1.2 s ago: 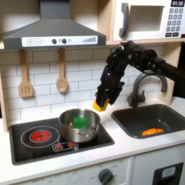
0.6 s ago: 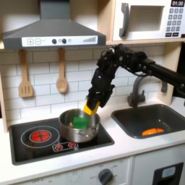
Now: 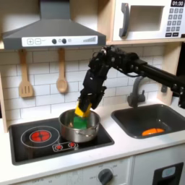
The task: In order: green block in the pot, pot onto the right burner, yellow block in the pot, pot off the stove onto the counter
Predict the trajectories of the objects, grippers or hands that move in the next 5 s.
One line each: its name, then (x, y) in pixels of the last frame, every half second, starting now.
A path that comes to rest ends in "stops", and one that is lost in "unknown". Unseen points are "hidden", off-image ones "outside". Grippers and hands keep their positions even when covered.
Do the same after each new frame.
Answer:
yellow block: (83, 110) (83, 118) (87, 125) stops
gripper: (88, 106) (88, 113) (89, 113) (89, 114) (88, 111) (91, 111) (93, 114) (93, 116) (99, 111) (101, 111) (97, 116)

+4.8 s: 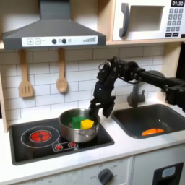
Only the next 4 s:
yellow block: (87, 125) (86, 126) (86, 128) (89, 127) (94, 125) (101, 121) (105, 120) (108, 120) (111, 120)
green block: (79, 123) (80, 123) (82, 124) (86, 123) (92, 121) (100, 118) (104, 116) (107, 116) (110, 116)
steel pot: (79, 125) (81, 126) (83, 127) (87, 126) (92, 124) (100, 120) (105, 119) (107, 119) (110, 119)
gripper: (99, 115) (96, 116) (99, 119) (104, 119) (110, 117) (117, 114) (123, 113) (125, 113) (131, 108)

